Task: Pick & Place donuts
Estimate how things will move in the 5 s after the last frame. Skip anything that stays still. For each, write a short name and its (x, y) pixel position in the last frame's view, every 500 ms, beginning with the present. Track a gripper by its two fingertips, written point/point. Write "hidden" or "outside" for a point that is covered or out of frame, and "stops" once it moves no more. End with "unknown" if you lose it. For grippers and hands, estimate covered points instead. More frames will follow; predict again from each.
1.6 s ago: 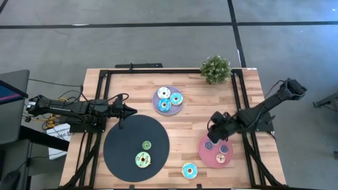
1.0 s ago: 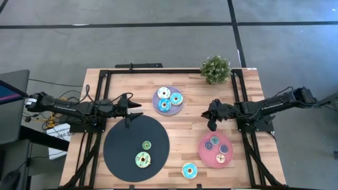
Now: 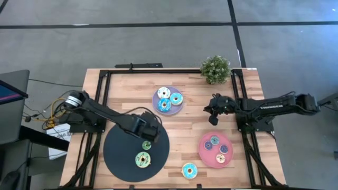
robot's left gripper: (146, 122)/(153, 127) (146, 132)/(154, 135) (147, 128)/(155, 133) (150, 127)/(159, 131) (153, 127)/(162, 132) (153, 127)/(164, 133) (147, 137)/(159, 143) (144, 141)/(156, 147) (141, 142)/(152, 147) stops

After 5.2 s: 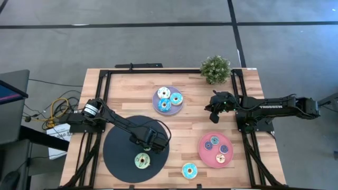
small green donut: (147, 146) (171, 144) (195, 141) (212, 142) (207, 153) (208, 152) (210, 154) stops
robot's left gripper: (142, 144)/(150, 148) (146, 140)/(154, 144) (194, 125)/(198, 133) (214, 137)/(216, 146) (206, 146)/(208, 155) (208, 147)/(210, 155) (205, 142)/(209, 153) (191, 131)/(193, 136) (187, 140)/(187, 140) (186, 134)/(186, 134) (165, 116)/(165, 116)
robot's right gripper: (204, 109)/(205, 108) (204, 109)/(205, 108) (207, 106)/(207, 105) (209, 104)/(210, 103) (209, 104)/(210, 103) (209, 105)/(210, 104) (209, 105)/(210, 104) (209, 104)/(210, 103) (207, 103)/(208, 102) (203, 101)/(204, 99) (197, 102)/(199, 98)

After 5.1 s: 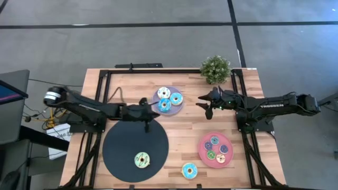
robot's left gripper: (161, 114)/(161, 114) (148, 114)/(148, 114) (145, 114)/(145, 114) stops
robot's right gripper: (196, 103)/(198, 98) (192, 120)/(194, 113) (187, 139)/(190, 133) (190, 164)/(193, 157) (188, 171)/(190, 162) (186, 171)/(188, 162) (191, 171)/(194, 162) (191, 172)/(194, 165) (191, 168)/(192, 164) (181, 141)/(182, 137) (173, 95)/(176, 93)

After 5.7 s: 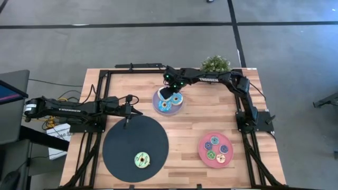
robot's left gripper: (143, 114)/(143, 114) (143, 114)/(143, 114) (143, 114)/(143, 114) (144, 115)/(144, 115) (146, 118)/(144, 125) (145, 125)/(144, 137) (141, 138)/(140, 147) (143, 144)/(143, 154) (143, 150)/(143, 159) (144, 153)/(143, 160) (144, 153)/(144, 157)
robot's right gripper: (167, 94)/(169, 93) (167, 93)/(171, 90) (167, 92)/(172, 89) (173, 97)/(177, 92) (195, 132)/(198, 128) (201, 133)/(204, 130) (201, 133)/(204, 131) (201, 133)/(204, 131) (201, 134)/(203, 131) (198, 138)/(200, 134) (198, 137)/(200, 134)

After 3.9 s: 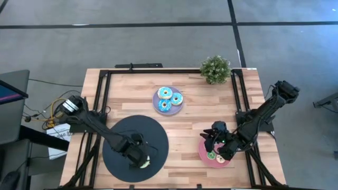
large pale green drizzled donut: (142, 160) (142, 160) (142, 160) (158, 132) (169, 104) stops
robot's left gripper: (143, 149)/(143, 158) (144, 152)/(143, 160) (144, 154)/(144, 159) (161, 132)/(161, 136) (170, 96)/(171, 99) (168, 99)/(169, 102) (164, 98)/(166, 100) (165, 99)/(167, 102) (164, 99)/(168, 103) (163, 97)/(166, 103) (166, 112)/(167, 113)
robot's right gripper: (201, 134)/(203, 131) (198, 138)/(200, 134) (198, 137)/(200, 134) (198, 138)/(200, 135) (198, 138)/(200, 135) (197, 137)/(199, 134) (197, 137)/(199, 134) (197, 138)/(199, 135) (197, 138)/(199, 135) (197, 138)/(199, 135) (192, 127)/(194, 124)

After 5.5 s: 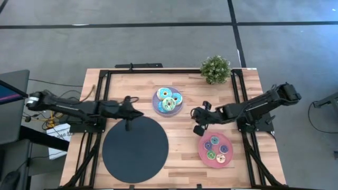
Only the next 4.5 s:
robot's left gripper: (145, 114)/(145, 114) (133, 113)/(133, 113) stops
robot's right gripper: (192, 118)/(192, 118) (200, 115)/(200, 115) (205, 114)/(205, 114) (207, 110)/(207, 110) (209, 107)/(209, 107) stops

